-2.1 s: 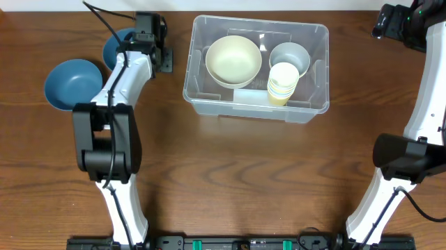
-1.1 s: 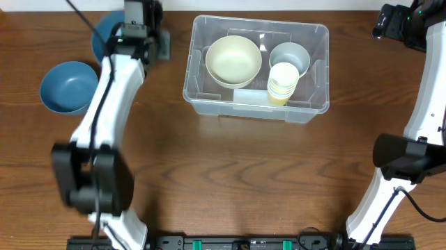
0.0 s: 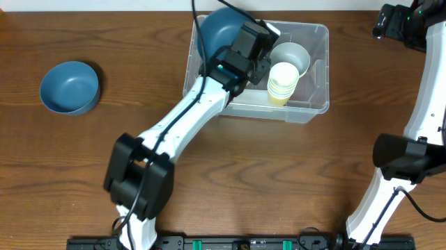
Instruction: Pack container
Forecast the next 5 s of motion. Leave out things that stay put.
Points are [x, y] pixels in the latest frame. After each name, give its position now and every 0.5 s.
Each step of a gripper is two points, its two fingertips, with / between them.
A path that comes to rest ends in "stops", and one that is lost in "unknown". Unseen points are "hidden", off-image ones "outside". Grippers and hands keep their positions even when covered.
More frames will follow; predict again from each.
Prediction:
blue bowl: [226, 37] [233, 54] [235, 58] stops
blue bowl: [69, 87] [69, 87] [69, 87] [69, 87] [69, 87] [69, 87] [73, 86] [79, 84] [143, 37] [185, 26] [211, 40]
robot's left gripper: [256, 53]/[257, 54] [247, 51]/[255, 57] [179, 13]/[195, 18] [80, 40]/[96, 38] [87, 68]/[100, 65] [89, 74]/[101, 71] [100, 82]/[101, 82] [105, 67]/[106, 67] [159, 16]/[160, 16] [248, 39]/[249, 40] [259, 61]/[260, 62]

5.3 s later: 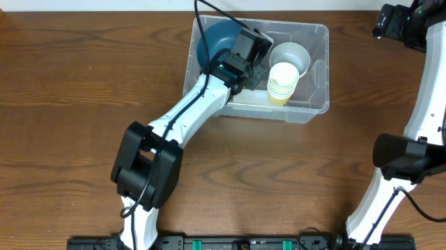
blue bowl: [224, 47] [230, 57] stops
robot's left gripper: [250, 64]/[252, 65] [242, 60]/[254, 69] [198, 36]/[239, 59] [139, 113]/[183, 139] [82, 167]/[136, 179] [74, 160]/[127, 159] [97, 126]/[141, 125] [115, 138]/[153, 137] stops
robot's right gripper: [382, 32]/[423, 45] [382, 32]/[423, 45] [382, 32]/[423, 45] [382, 32]/[423, 45] [382, 32]/[423, 45] [382, 32]/[423, 45] [382, 32]/[423, 45] [382, 32]/[423, 45] [382, 32]/[423, 45] [382, 32]/[423, 45] [334, 35]/[381, 40]

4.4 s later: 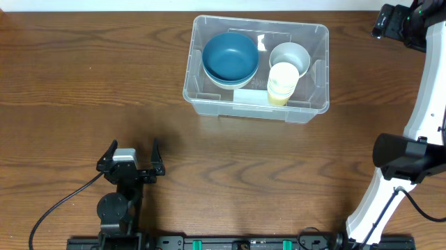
robot's right gripper: [382, 32]/[423, 45] [347, 29]/[393, 36] [333, 45]/[381, 51] [359, 101]/[398, 105] [336, 131]/[371, 132] [327, 137]/[360, 140] stops

